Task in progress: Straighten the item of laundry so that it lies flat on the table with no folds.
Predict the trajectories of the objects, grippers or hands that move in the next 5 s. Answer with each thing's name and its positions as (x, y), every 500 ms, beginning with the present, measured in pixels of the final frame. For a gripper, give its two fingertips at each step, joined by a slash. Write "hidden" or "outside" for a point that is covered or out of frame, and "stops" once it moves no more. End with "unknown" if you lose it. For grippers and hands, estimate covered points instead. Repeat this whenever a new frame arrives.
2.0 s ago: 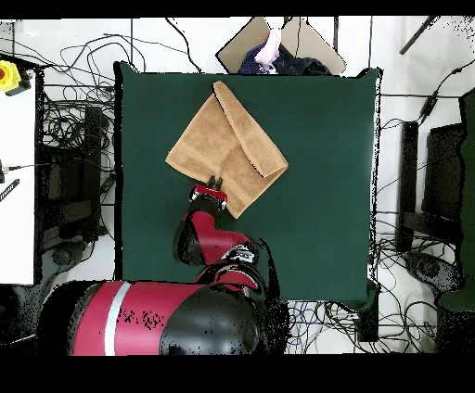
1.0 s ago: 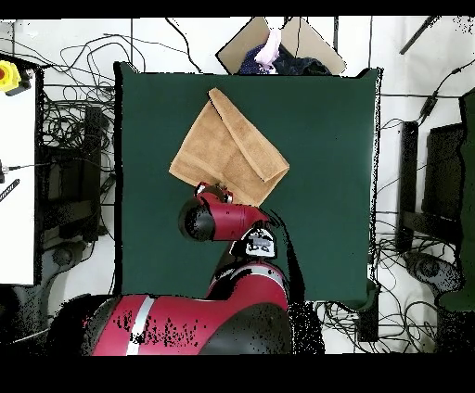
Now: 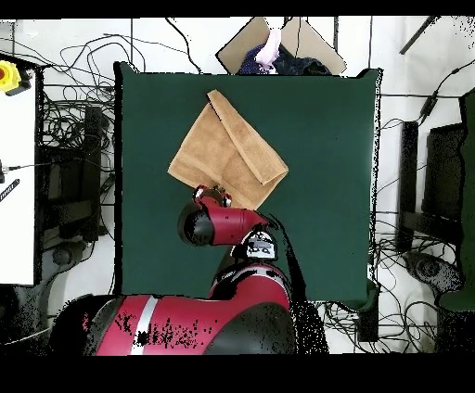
tan towel: (226, 160) (220, 171) (214, 179) (208, 187) (203, 194) (200, 202) stops
gripper: (217, 190)/(217, 190) (209, 200)/(209, 200) (203, 207)/(203, 207) (195, 213)/(195, 213) (190, 219)/(190, 219) (187, 228)/(187, 228) (185, 229)/(189, 230) (181, 229)/(192, 233) stops

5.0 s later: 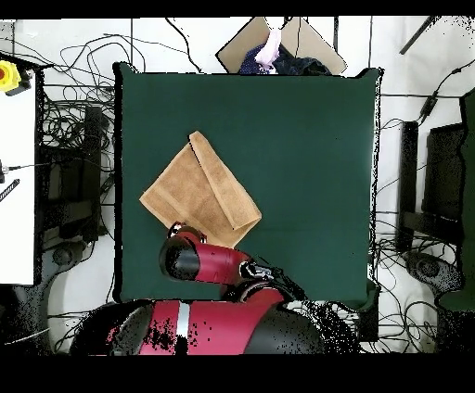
gripper: (183, 227)/(194, 232) (181, 229)/(193, 234) (181, 227)/(193, 232) (197, 219)/(209, 225) (214, 214)/(225, 220) (215, 212)/(226, 218) stops

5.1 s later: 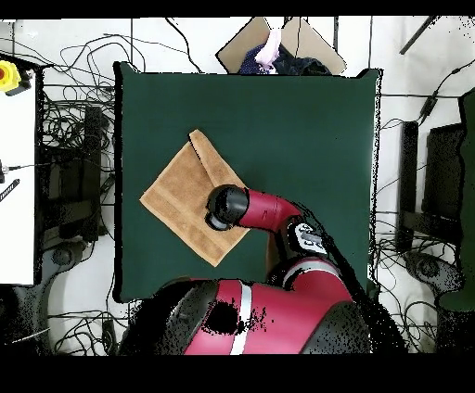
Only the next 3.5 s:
tan towel: (202, 200) (202, 200) (203, 199) (207, 196) (212, 192) stops
gripper: (218, 210)/(228, 215) (218, 210)/(228, 215) (219, 208)/(230, 214) (231, 195)/(242, 202) (242, 178)/(254, 185) (249, 166)/(260, 173) stops

